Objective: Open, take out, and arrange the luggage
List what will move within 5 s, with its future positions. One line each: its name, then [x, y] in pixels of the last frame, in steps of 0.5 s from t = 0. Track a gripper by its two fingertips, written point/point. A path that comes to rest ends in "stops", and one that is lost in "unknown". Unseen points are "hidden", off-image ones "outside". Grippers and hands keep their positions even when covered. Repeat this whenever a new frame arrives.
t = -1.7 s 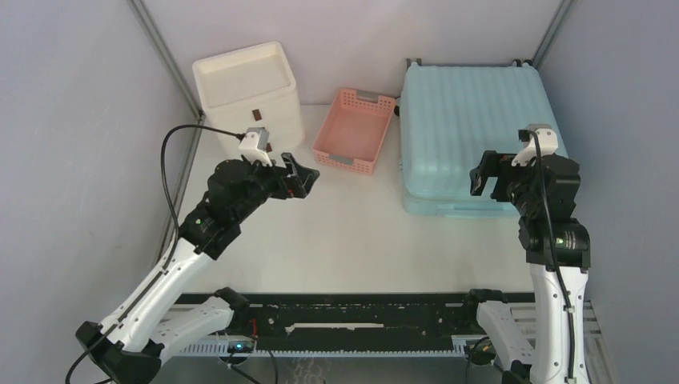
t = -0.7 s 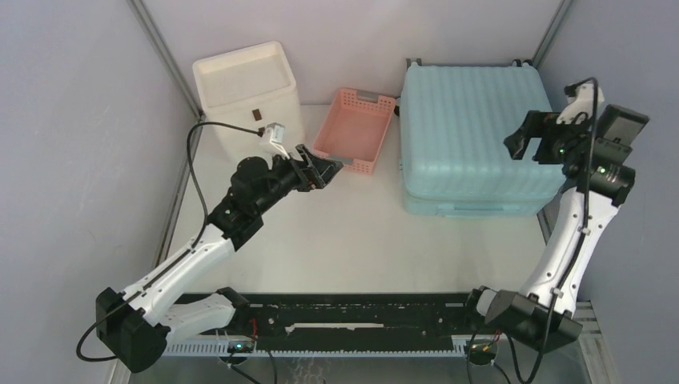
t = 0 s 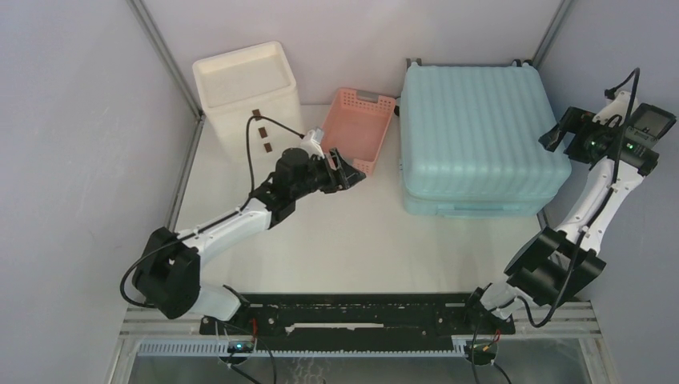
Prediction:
pink plastic basket: [354, 130] [354, 130] [354, 130] [353, 135] [318, 163] [254, 201] [231, 207] stops
light blue ribbed suitcase: [480, 141] [480, 141] [480, 141] [480, 141] [480, 141] [480, 141] [480, 141] [480, 141] [479, 141] [462, 144] [428, 149]
robot's left gripper: [350, 178]/[364, 175] [357, 157]/[374, 158] [372, 149]/[387, 153] [376, 162]/[376, 162] [343, 198]/[343, 198] [283, 228]/[283, 228] [269, 229]/[285, 223] [334, 179]/[347, 174] [384, 166]/[394, 160] [351, 158]/[362, 151] [318, 153]/[331, 153]
robot's right gripper: [543, 140]/[573, 149] [538, 148]/[566, 156] [540, 151]/[567, 159] [540, 151]/[567, 159] [539, 150]/[567, 158] [526, 147]/[552, 153] [513, 157]/[539, 159] [531, 137]/[559, 145] [535, 130]/[560, 141] [515, 147]/[540, 154] [454, 180]/[480, 177]

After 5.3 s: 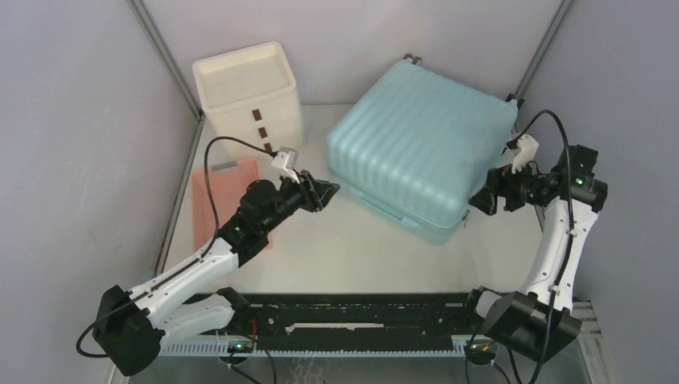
light blue ribbed suitcase: [421, 150] [420, 150] [409, 147] stops
robot's left gripper: [329, 182]/[337, 184] [333, 191]/[335, 191] [314, 183]/[320, 184] [282, 180]/[300, 185] [286, 185]/[303, 190] [292, 186]/[308, 190] [298, 186]/[315, 191] [318, 193]/[327, 196] [358, 190]/[363, 192] [371, 194]/[376, 197] [362, 200]/[371, 206]
robot's right gripper: [470, 200]/[491, 191] [459, 215]/[461, 213] [427, 209]/[430, 206] [429, 234]/[437, 225] [426, 227]/[433, 221] [426, 226]/[427, 226] [427, 226]/[427, 226] [426, 228]/[426, 228] [415, 235]/[415, 235] [401, 238]/[401, 238] [391, 248]/[400, 239]

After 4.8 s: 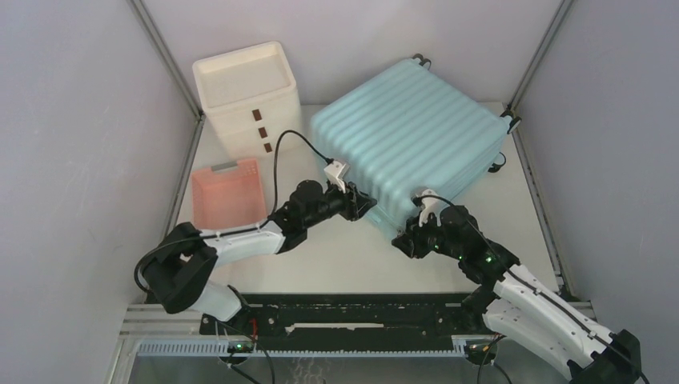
robot's left gripper: [368, 196]/[376, 201] [345, 210]/[359, 219] [371, 240]/[383, 249] [394, 231]/[404, 237] [398, 234]/[399, 234] [401, 235]/[401, 235] [401, 234]/[401, 234] [396, 233]/[396, 233] [379, 222]/[379, 222] [364, 212]/[364, 212] [354, 202]/[354, 202]
robot's right gripper: [392, 243]/[397, 239] [417, 247]/[426, 225] [424, 240]/[433, 224] [422, 235]/[432, 220] [424, 233]/[434, 218] [426, 231]/[436, 217] [426, 231]/[436, 216] [426, 231]/[437, 217] [428, 230]/[439, 216] [432, 230]/[442, 217] [434, 231]/[444, 219]

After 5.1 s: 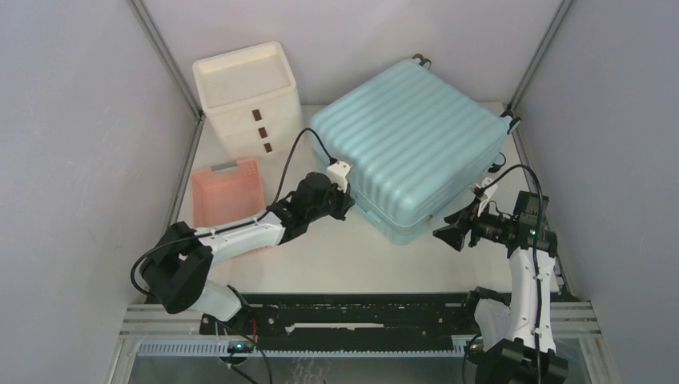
robot's left gripper: [353, 201]/[353, 201] [346, 194]/[346, 194] [333, 182]/[333, 182] [320, 169]/[320, 169] [311, 160]/[311, 160] [309, 156]/[309, 156] [308, 152]/[308, 152] [307, 148]/[307, 148] [306, 143]/[306, 143] [281, 150]/[289, 149] [321, 185]/[332, 178]

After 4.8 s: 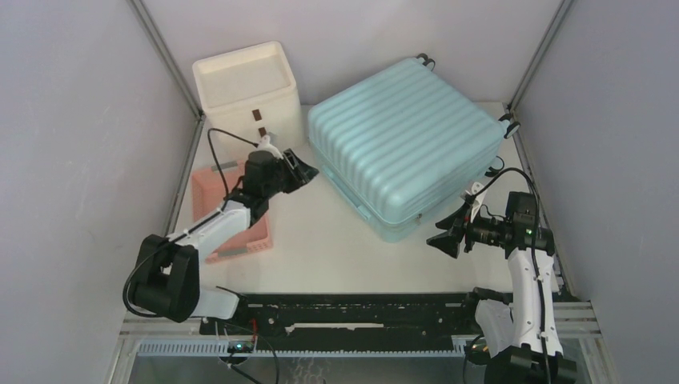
light blue ribbed suitcase: [403, 146] [403, 146] [404, 147] [415, 154] [425, 159] [426, 160] [426, 160] [426, 160] [422, 160] [417, 162] [427, 167]
robot's left gripper: [306, 176]/[317, 170] [332, 194]/[340, 186] [338, 190]/[342, 186] [359, 210]/[364, 207] [383, 228]/[392, 223] [341, 209]/[360, 210] [294, 140]/[312, 134] [310, 144]/[320, 139] [326, 162]/[336, 160] [314, 184]/[324, 183] [328, 193]/[339, 195]
robot's right gripper: [428, 240]/[436, 224] [427, 239]/[436, 224] [431, 234]/[440, 219] [461, 201]/[479, 190] [458, 198]/[474, 187] [473, 168]/[496, 164] [505, 132]/[527, 148] [498, 118]/[516, 137] [489, 121]/[508, 136] [461, 126]/[485, 133] [457, 133]/[483, 127]

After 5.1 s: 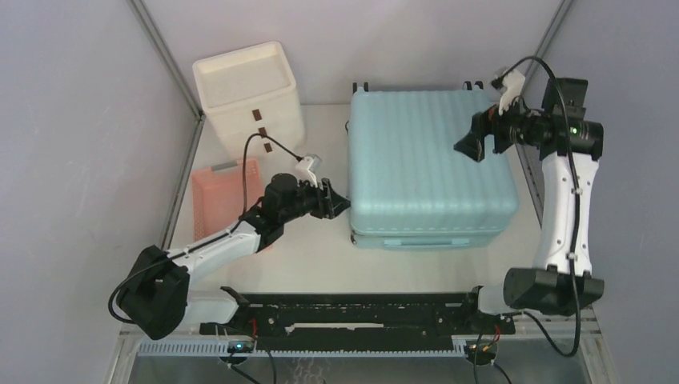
light blue ribbed suitcase: [430, 169] [438, 171] [445, 173] stops
robot's left gripper: [340, 200]/[351, 203] [365, 209]/[377, 215] [350, 219]/[362, 233] [366, 249]/[376, 266] [382, 245]/[390, 256] [389, 253]/[389, 253] [388, 252]/[388, 252] [371, 235]/[371, 235] [360, 209]/[360, 209] [355, 187]/[355, 187] [350, 164]/[350, 164]
robot's right gripper: [454, 146]/[477, 130] [428, 257]/[426, 221] [441, 270]/[437, 249] [443, 260]/[442, 247] [442, 258]/[442, 249] stops

